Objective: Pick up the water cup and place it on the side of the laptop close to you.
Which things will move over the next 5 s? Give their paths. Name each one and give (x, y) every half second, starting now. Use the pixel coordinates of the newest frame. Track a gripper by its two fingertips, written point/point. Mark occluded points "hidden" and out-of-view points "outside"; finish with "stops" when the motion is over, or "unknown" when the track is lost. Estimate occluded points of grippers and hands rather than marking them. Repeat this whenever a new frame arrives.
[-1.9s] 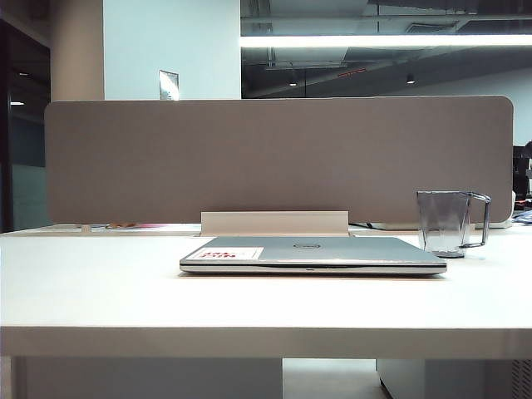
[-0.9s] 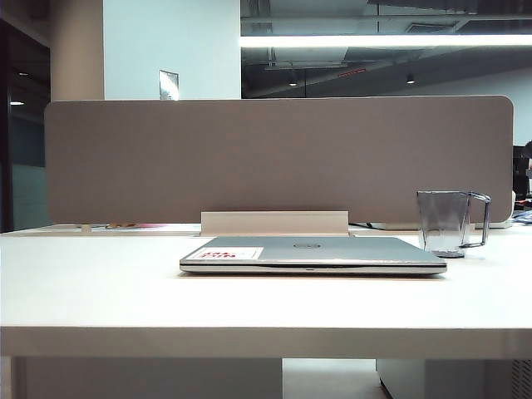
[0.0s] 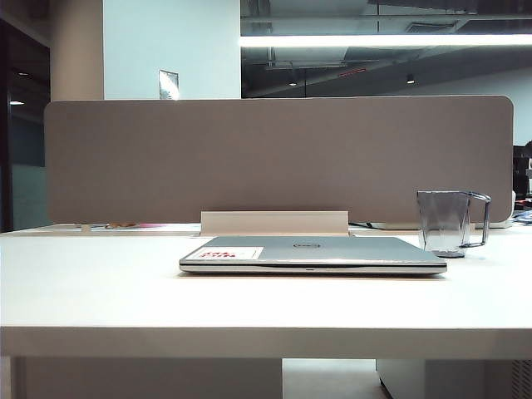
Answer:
robot's right gripper: outside outside outside (497, 194)/(514, 195) (483, 226)/(499, 226) (479, 224)/(508, 225) (472, 220)/(500, 221) (502, 215)/(530, 216) (490, 218)/(516, 219) (496, 219)/(506, 219) (498, 224)/(501, 224)

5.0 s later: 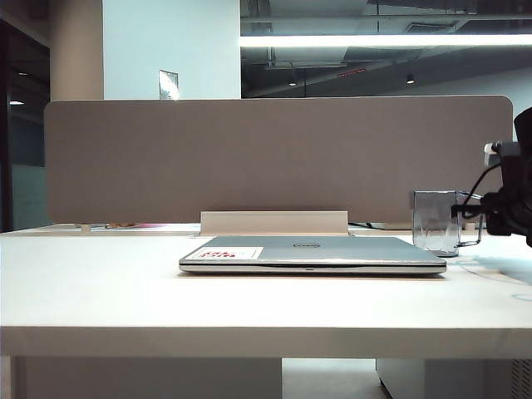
clear cup with handle: (442, 223) (442, 223) (442, 223) (449, 223) (454, 222) (456, 216) (464, 198) (427, 169) (371, 172) (340, 200) (335, 229)
robot's right gripper: (498, 227)/(503, 227) (479, 223)/(499, 223) (474, 210)/(500, 210) (482, 217)/(506, 217) (493, 211)/(496, 211) (494, 202)/(496, 202) (500, 179)/(503, 179) (482, 152)/(485, 152) (387, 161)/(389, 162) (378, 193)/(381, 194) (372, 216)/(375, 216)

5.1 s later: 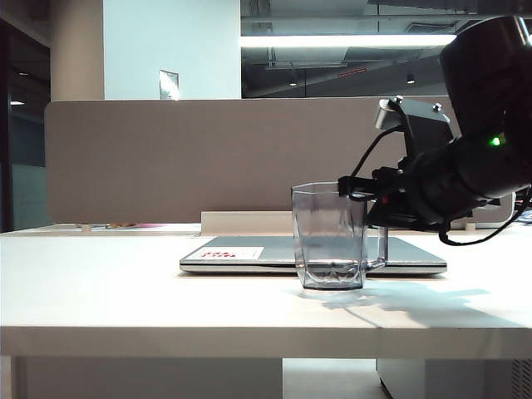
clear cup with handle: (334, 234) (335, 237) (333, 237) (322, 244) (325, 244) (313, 244) stops
robot's right gripper: (372, 219)/(374, 219) (373, 223)/(375, 224) (369, 223)/(374, 224) (360, 225)/(368, 226) (372, 224)/(381, 225) (363, 224)/(372, 225) (369, 232)/(378, 233) (369, 220)/(384, 221) (394, 215)/(407, 217) (461, 156)/(462, 156) (530, 129)/(530, 129)

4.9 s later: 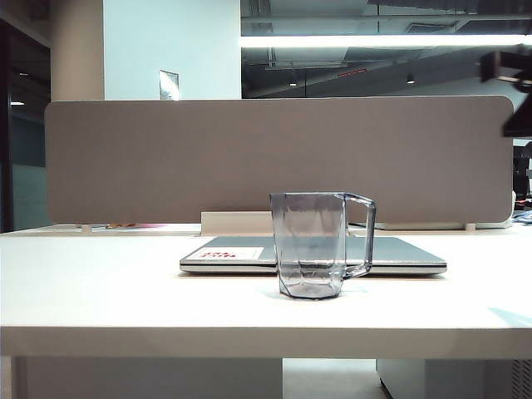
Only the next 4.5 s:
robot's right gripper: (512, 129)/(513, 129) outside outside outside outside outside stops

